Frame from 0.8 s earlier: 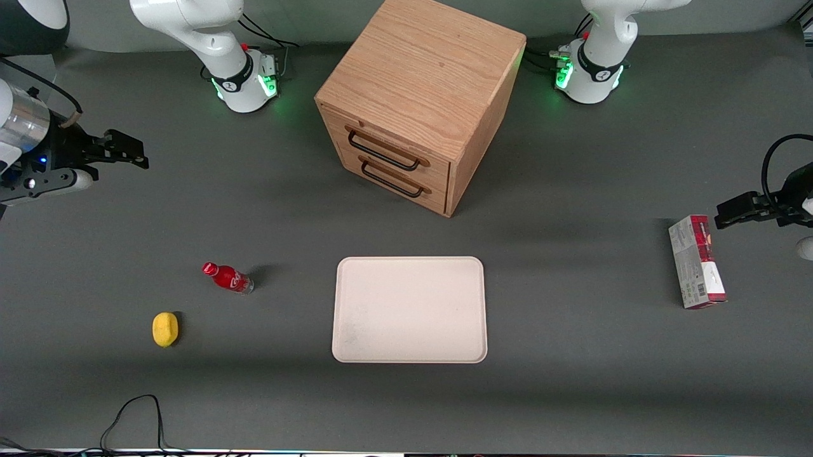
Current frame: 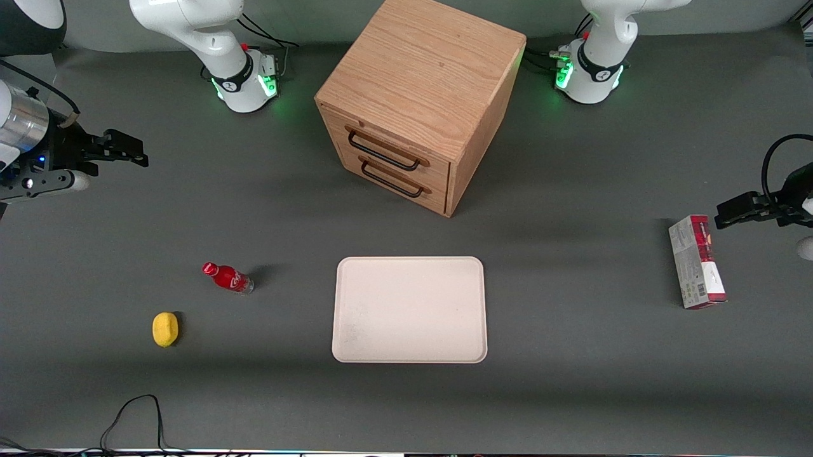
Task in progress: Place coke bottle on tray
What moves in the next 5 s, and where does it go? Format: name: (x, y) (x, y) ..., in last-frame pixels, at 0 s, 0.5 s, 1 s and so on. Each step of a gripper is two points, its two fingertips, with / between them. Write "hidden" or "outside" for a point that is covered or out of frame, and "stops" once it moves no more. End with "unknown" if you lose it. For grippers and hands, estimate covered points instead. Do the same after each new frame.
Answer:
gripper: (100, 172)/(146, 163) (90, 167)/(136, 160) (83, 175)/(130, 168) (120, 237)/(168, 233) (146, 266)/(190, 264) (187, 282)/(225, 281) (191, 267)/(227, 265) (192, 267)/(229, 265) (199, 268)/(227, 267) (208, 268)/(220, 268) (175, 246)/(189, 246)

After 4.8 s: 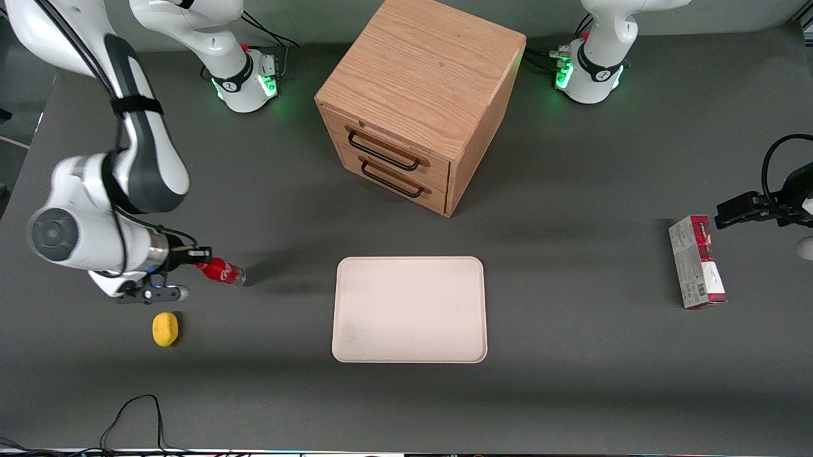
red coke bottle: (220, 270) (234, 269) (248, 267) (275, 278) (319, 306) (344, 324) stops
gripper: (197, 260)/(210, 259) (135, 209)/(151, 208) (157, 218)/(172, 218) (264, 269)/(278, 272) (316, 294)/(329, 296) (330, 309)/(343, 311) (326, 310)/(344, 313) (311, 307)/(350, 312) (237, 270)/(279, 272) (168, 195)/(211, 189) (128, 162)/(172, 154)

